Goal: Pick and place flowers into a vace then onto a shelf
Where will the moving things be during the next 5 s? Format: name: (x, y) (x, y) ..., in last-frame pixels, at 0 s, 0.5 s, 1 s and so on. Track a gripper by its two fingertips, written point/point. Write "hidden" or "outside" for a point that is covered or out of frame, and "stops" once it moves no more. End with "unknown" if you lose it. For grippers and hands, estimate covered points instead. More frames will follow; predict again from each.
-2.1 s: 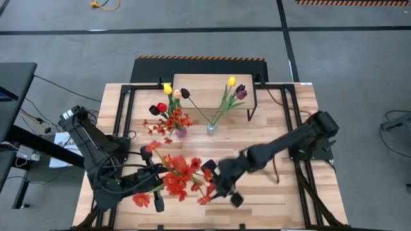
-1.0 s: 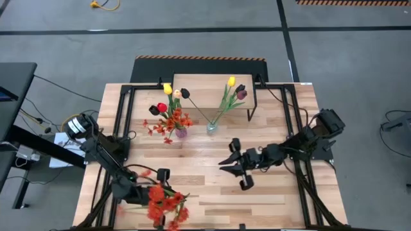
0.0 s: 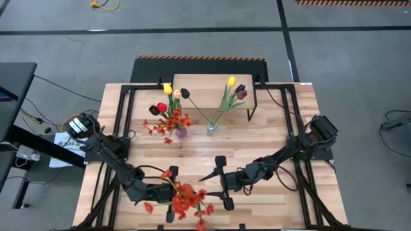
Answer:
orange-red flower bunch: (186, 198) (189, 194) (193, 191) (194, 188) (194, 188) (193, 188) (194, 189) (203, 187) (244, 143) (245, 132) (241, 127)
robot's left gripper: (196, 195)/(196, 195) (197, 193)/(197, 193) (200, 189)/(200, 189) (200, 189)/(200, 189) (200, 190)/(200, 192) (200, 189)/(199, 199) (193, 186)/(194, 196) (179, 176)/(182, 185) (178, 180)/(180, 190) (165, 205)/(159, 214) (149, 169)/(145, 179)
robot's right gripper: (202, 194)/(200, 182) (195, 197)/(192, 183) (195, 197)/(192, 182) (193, 189)/(192, 187) (193, 189)/(193, 189) (193, 188)/(192, 188) (193, 189)/(193, 189) (201, 187)/(201, 187) (233, 148)/(233, 148) (229, 141)/(229, 141) (227, 134)/(227, 134)

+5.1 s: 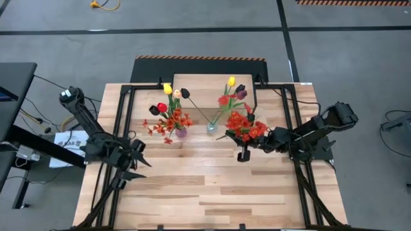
orange-red flower bunch: (240, 125) (224, 120) (224, 111) (223, 106) (222, 108) (225, 118) (230, 133) (265, 132) (257, 124) (237, 114) (225, 106)
robot's right gripper: (226, 132)/(226, 132) (216, 127)/(216, 127) (216, 118)/(216, 118) (216, 113)/(216, 113) (215, 113)/(215, 113) (217, 122)/(217, 122) (229, 141)/(229, 141) (254, 142)/(254, 142) (229, 138)/(229, 138) (217, 122)/(217, 121) (217, 115)/(217, 115)

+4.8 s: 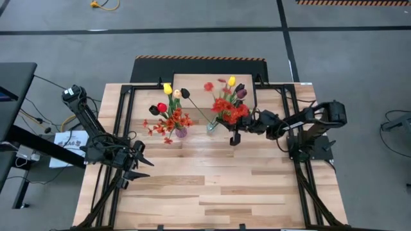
orange-red flower bunch: (225, 108) (225, 103) (225, 103) (225, 103) (224, 103) (223, 107) (218, 117) (210, 125) (209, 127) stops
robot's right gripper: (216, 119)/(216, 119) (217, 113)/(217, 113) (217, 112)/(217, 112) (217, 112)/(217, 112) (217, 113)/(217, 113) (217, 113)/(217, 113) (210, 124)/(212, 117) (213, 129)/(215, 119) (220, 137)/(220, 127) (228, 149)/(227, 139) (220, 153)/(222, 143)

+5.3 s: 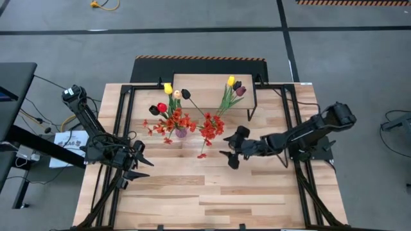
robot's right gripper: (220, 151)/(223, 140) (218, 141)/(226, 132) (221, 131)/(230, 122) (214, 136)/(220, 126) (214, 132)/(221, 122) (213, 132)/(220, 121) (213, 131)/(220, 121) (226, 137)/(231, 126) (217, 134)/(223, 123) (223, 136)/(228, 125) (216, 142)/(220, 130)

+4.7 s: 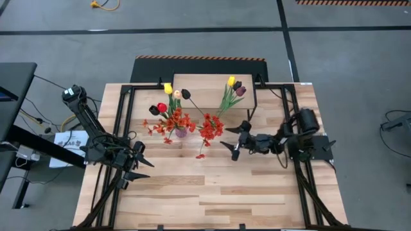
robot's right gripper: (221, 141)/(225, 129) (217, 140)/(222, 128) (214, 140)/(219, 128) (214, 136)/(219, 125) (213, 133)/(218, 122) (213, 129)/(219, 118) (212, 130)/(218, 120) (210, 128)/(216, 118) stops

